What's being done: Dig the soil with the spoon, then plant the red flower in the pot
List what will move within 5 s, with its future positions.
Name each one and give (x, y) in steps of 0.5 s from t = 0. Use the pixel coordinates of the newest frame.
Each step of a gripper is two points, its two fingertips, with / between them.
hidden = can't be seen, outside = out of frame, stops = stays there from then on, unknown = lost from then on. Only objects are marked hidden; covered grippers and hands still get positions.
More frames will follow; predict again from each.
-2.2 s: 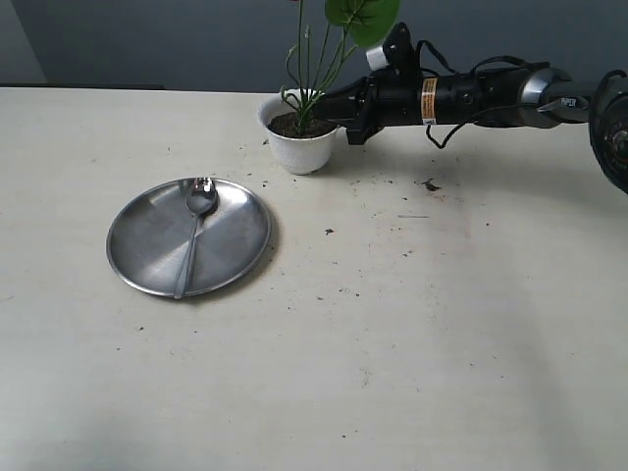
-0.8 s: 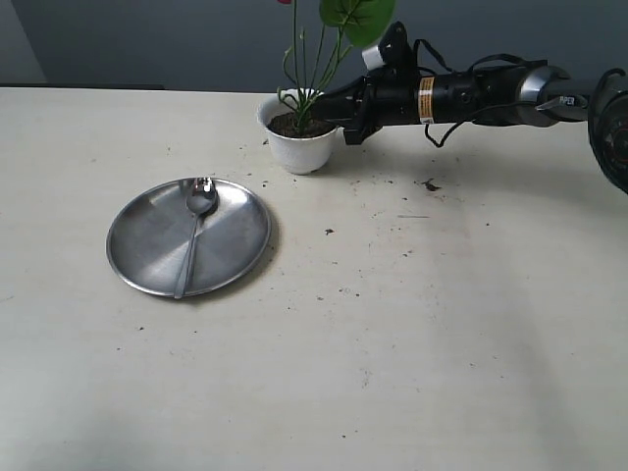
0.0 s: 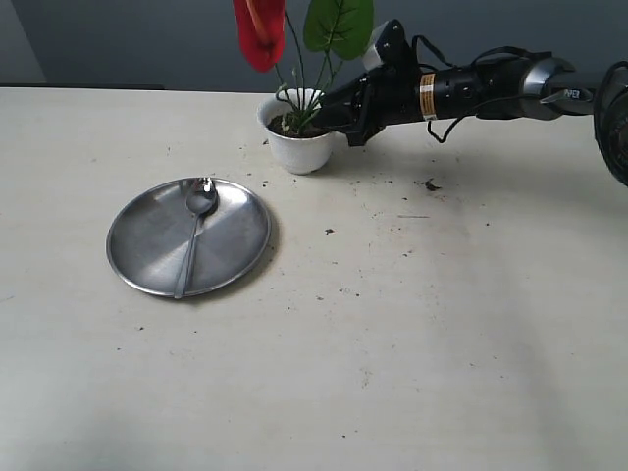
artificial red flower with green leaf: (306, 55) (308, 51) (311, 48) (314, 49) (311, 50) (307, 51) (306, 51) (311, 50) (318, 50) (322, 49) (316, 49)
black robot gripper: (310, 121)/(310, 114) (310, 114)/(310, 107) (312, 106)/(312, 98) (317, 97)/(316, 88) (315, 99)/(313, 90) (313, 102)/(311, 93) (311, 104)/(310, 94) (311, 109)/(310, 100) (310, 116)/(309, 108) stops

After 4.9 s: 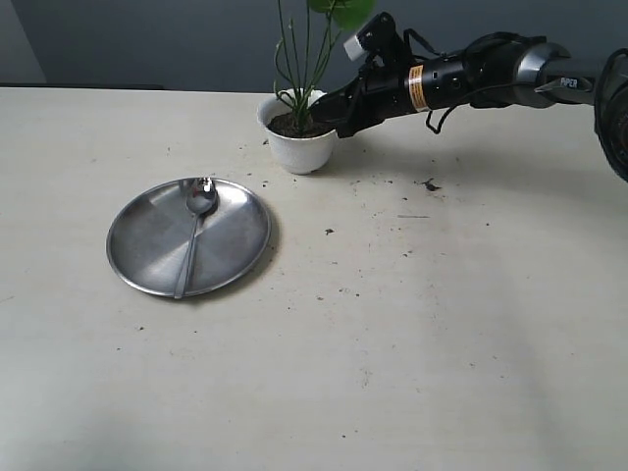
artificial red flower with green leaf: (317, 49) (312, 49) (298, 49) (319, 53) stops
black robot gripper: (310, 118)/(308, 109) (312, 118)/(309, 109) (329, 110)/(327, 101) (353, 92)/(351, 84) (371, 82)/(369, 73) (394, 54)/(391, 43) outside outside outside outside outside

